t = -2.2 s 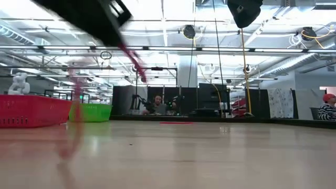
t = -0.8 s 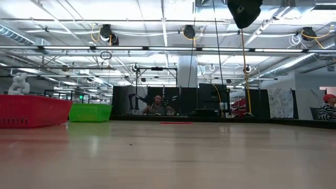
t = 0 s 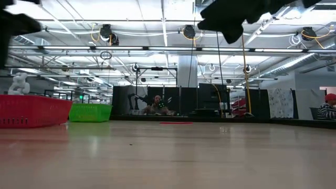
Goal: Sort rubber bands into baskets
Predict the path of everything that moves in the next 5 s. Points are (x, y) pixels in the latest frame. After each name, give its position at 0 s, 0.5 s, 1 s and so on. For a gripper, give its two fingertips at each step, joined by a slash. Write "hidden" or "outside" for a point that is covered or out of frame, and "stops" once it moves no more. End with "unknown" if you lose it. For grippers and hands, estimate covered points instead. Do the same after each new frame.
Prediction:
red rubber band: (176, 123) (176, 123) (176, 123) (176, 122) (176, 122) (160, 110) (140, 94) (107, 58) (15, 33) hidden hidden
robot's left gripper: outside (136, 67)/(134, 67) (174, 102)/(174, 103) (171, 114)/(172, 115) (159, 123)/(159, 123) (157, 123)/(157, 123) (138, 71)/(138, 71) (102, 19)/(102, 19) outside outside outside
robot's right gripper: (201, 15)/(198, 25) (195, 42)/(194, 48) (209, 64)/(206, 67) (207, 69)/(206, 71) (203, 66)/(202, 68) (202, 62)/(201, 65) (200, 60)/(199, 63) (199, 52)/(197, 57) (205, 44)/(202, 52) (210, 39)/(206, 48) (210, 39)/(206, 47)

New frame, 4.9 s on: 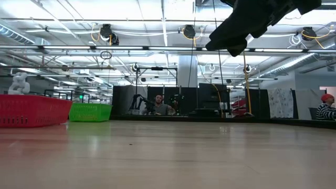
robot's left gripper: outside outside outside outside (113, 21)/(108, 19) (93, 22)/(91, 18) (81, 19)/(79, 14) (83, 34)/(80, 30) (85, 47)/(82, 44) stops
robot's right gripper: (210, 39)/(206, 48) (207, 34)/(204, 43) (206, 35)/(203, 44) (205, 33)/(201, 41) (196, 25)/(194, 33) (205, 21)/(204, 27) (221, 39)/(220, 45) (242, 64)/(241, 70) (253, 95)/(252, 99) stops

